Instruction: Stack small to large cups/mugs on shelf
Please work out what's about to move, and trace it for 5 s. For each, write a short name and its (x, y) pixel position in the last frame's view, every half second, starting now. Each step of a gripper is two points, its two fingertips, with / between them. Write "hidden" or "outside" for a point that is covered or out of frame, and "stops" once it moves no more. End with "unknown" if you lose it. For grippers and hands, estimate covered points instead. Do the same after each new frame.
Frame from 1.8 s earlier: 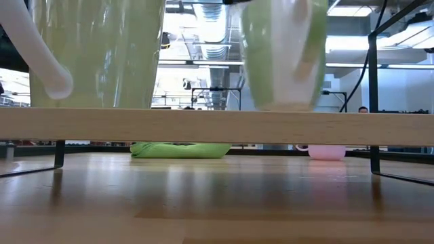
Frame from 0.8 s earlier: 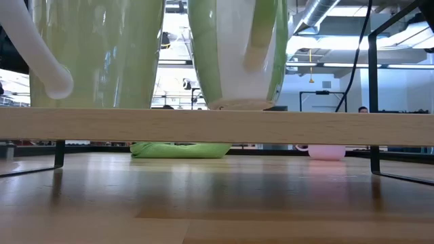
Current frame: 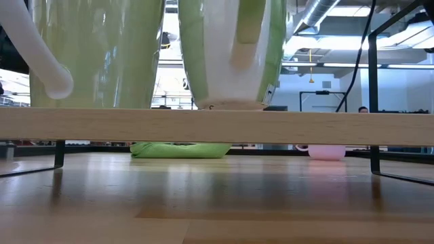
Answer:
green and white ceramic mug: (233, 37) (231, 46) (235, 47) stops

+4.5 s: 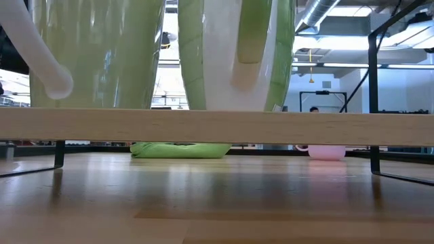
black robot gripper: outside outside (332, 62)/(342, 63) (332, 90)/(342, 91) (334, 102)/(346, 103) (337, 105)/(350, 106) (342, 120)/(356, 122) (343, 131)/(358, 132) (341, 130)/(357, 131) (342, 137)/(356, 138) (337, 142)/(347, 143)

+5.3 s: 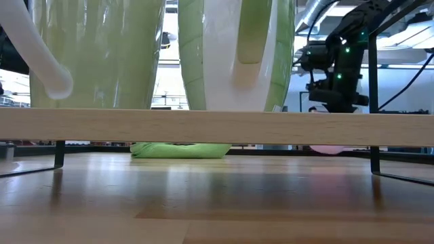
pink plastic cup: (328, 136) (311, 102) (324, 79) (337, 56) (349, 33) (370, 33) (388, 43) (386, 53) (386, 56) (390, 57) (392, 60)
black robot gripper: (332, 136)/(339, 138) (317, 102)/(323, 104) (325, 77)/(332, 80) (334, 53)/(341, 56) (342, 28)/(350, 33) (359, 28)/(366, 33) (373, 43)/(379, 48) (369, 60)/(375, 65) (366, 70)/(372, 74) (366, 72)/(372, 76) (367, 73)/(371, 78)

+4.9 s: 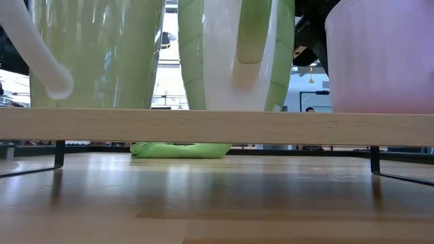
black robot gripper: (366, 73)/(372, 78) (370, 72)/(366, 79) (370, 60)/(362, 67) (371, 47)/(358, 56) (372, 35)/(354, 45) outside outside outside outside outside outside

